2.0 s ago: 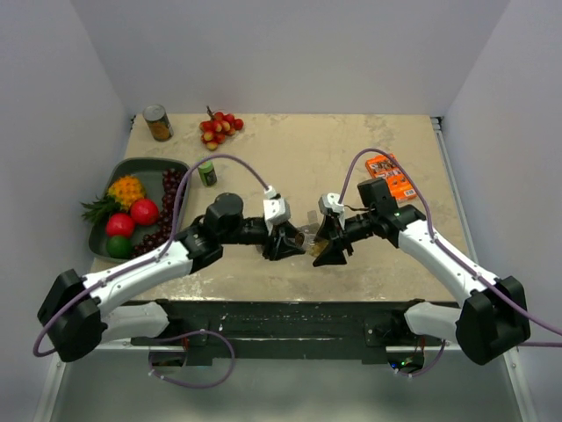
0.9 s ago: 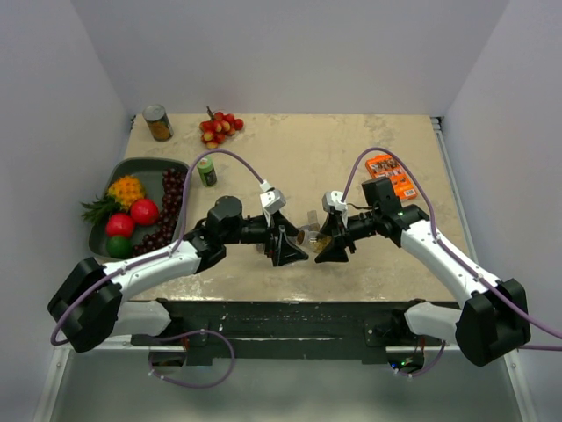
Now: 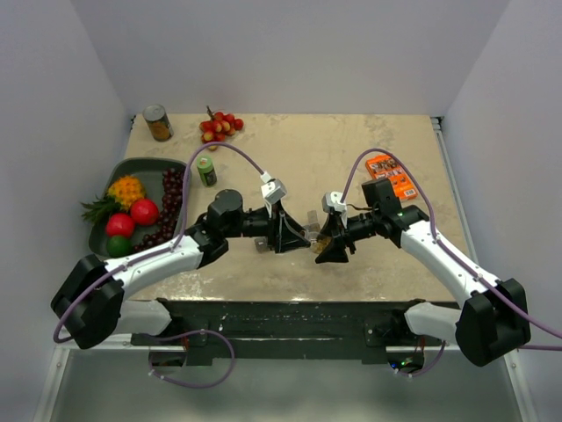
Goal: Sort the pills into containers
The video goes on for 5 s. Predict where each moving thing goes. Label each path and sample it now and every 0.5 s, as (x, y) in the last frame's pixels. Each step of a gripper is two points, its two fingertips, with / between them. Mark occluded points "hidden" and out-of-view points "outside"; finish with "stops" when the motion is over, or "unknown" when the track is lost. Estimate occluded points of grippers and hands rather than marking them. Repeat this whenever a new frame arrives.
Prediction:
clear pill bottle with yellow pills: (315, 240) (315, 240) (301, 234) (231, 195) (210, 202) (204, 202) (203, 200) (203, 200) hidden (203, 200) (203, 200)
robot's left gripper: (306, 232)/(310, 243) (306, 237)/(309, 246) (285, 231)/(291, 238) (216, 197)/(229, 199) (200, 203)/(212, 206) (192, 199)/(209, 201) (187, 189)/(211, 191) (187, 189)/(216, 193) (206, 186)/(231, 198) (241, 210)/(258, 232) (256, 224)/(267, 253)
robot's right gripper: (315, 259)/(313, 243) (315, 259)/(314, 243) (317, 259)/(317, 230) (326, 245)/(334, 218) (327, 244)/(335, 218) (328, 243)/(337, 217) (329, 242)/(338, 216) (331, 240)/(341, 215) stops

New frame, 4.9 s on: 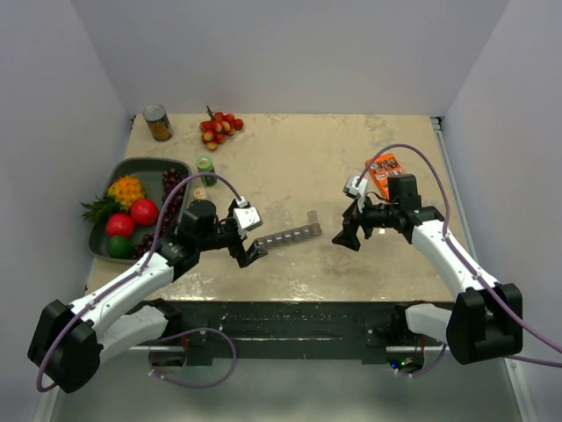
robot's left gripper: (255, 223)/(267, 251) (262, 226)/(270, 255) (268, 224)/(274, 248) (271, 231)/(275, 250) (273, 235)/(275, 248) (275, 234)/(277, 247) (277, 233)/(280, 246) (278, 232)/(281, 245) (278, 233)/(281, 245) (279, 232)/(282, 244) (275, 228)/(282, 245)
robot's right gripper: (333, 240)/(343, 215) (333, 240)/(343, 216) (333, 240)/(342, 216) (331, 240)/(342, 218) (326, 204)/(331, 199) (320, 214)/(322, 213) (318, 222)/(319, 221) (323, 229)/(323, 229) (322, 214)/(322, 213) (319, 226)/(320, 225) (325, 213)/(326, 212)

